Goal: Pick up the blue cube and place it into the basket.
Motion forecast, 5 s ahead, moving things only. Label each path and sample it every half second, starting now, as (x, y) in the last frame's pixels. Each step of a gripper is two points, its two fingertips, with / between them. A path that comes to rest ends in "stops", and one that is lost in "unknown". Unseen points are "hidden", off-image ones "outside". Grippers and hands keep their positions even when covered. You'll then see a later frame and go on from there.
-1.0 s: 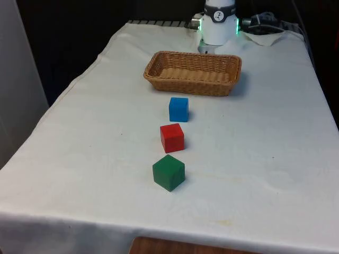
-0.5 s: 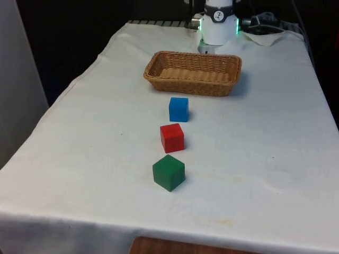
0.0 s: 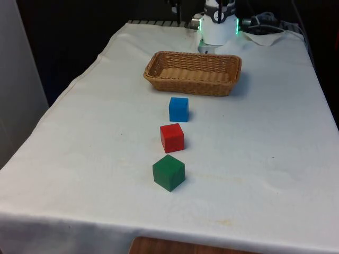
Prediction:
blue cube: (179, 110) (179, 110) (179, 110) (179, 110) (179, 110) (178, 110) (178, 110) (175, 110) (172, 101) (172, 87) (172, 73)
black two-finger gripper: (179, 24)/(219, 23) (162, 36)/(200, 36) (158, 44)/(195, 43) (158, 61)/(194, 61) (157, 79)/(192, 81) (157, 93)/(191, 96) (157, 103)/(189, 105) (160, 108)/(185, 110) (162, 100)/(183, 102) (161, 86)/(183, 88) (160, 72)/(183, 73)

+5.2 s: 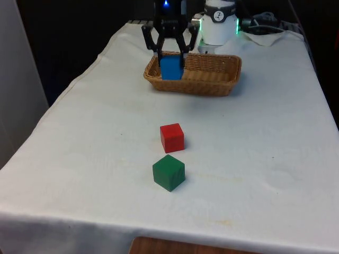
blue cube: (172, 68) (176, 50) (180, 33) (184, 28) (186, 30) (189, 35) (193, 46) (191, 61) (189, 69) stops
black two-finger gripper: (160, 66)/(183, 67) (164, 49)/(186, 49) (168, 32)/(190, 32) (173, 28)/(194, 27) (175, 30)/(195, 30) (179, 34)/(199, 34) (184, 46)/(202, 46) (181, 60)/(200, 61) (178, 66)/(200, 68) (175, 65)/(203, 66) (172, 60)/(202, 61)

